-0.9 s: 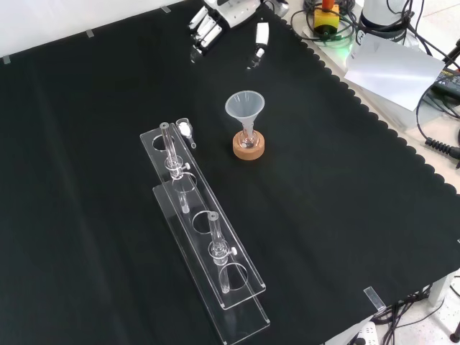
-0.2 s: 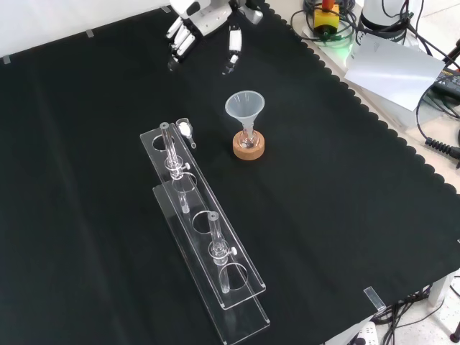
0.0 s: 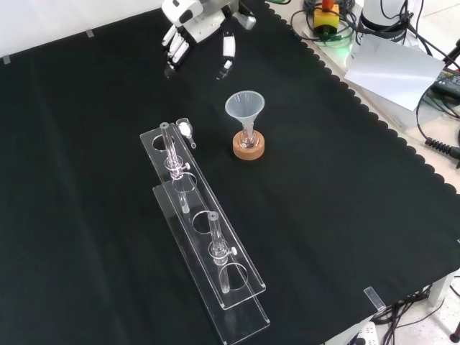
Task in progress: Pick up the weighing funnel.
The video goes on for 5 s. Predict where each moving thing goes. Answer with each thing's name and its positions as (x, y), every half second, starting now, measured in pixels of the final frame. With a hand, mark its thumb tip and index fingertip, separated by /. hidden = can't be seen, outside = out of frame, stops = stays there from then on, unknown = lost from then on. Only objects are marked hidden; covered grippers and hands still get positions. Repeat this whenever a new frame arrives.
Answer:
white five-fingered robot hand: (219, 78)/(168, 76) (207, 95)/(158, 96) (205, 110)/(159, 113) (205, 116)/(161, 119) (205, 121)/(163, 124) (206, 124)/(166, 127) (206, 127)/(167, 129) (204, 127)/(169, 129) (203, 127)/(171, 130) (203, 128)/(178, 130) (203, 128)/(180, 130)

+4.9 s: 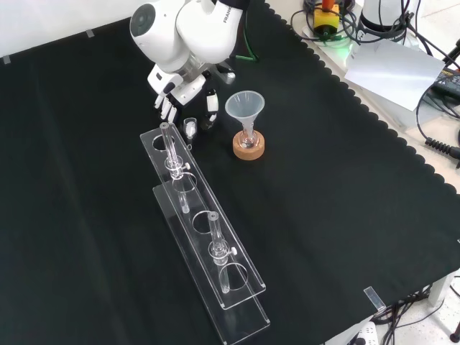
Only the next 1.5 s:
glass weighing funnel with white powder: (190, 130) (195, 129) (190, 121) (185, 105)
white five-fingered robot hand: (203, 128)/(178, 130) (204, 129)/(185, 131) (201, 120)/(179, 123) (198, 103)/(175, 106)

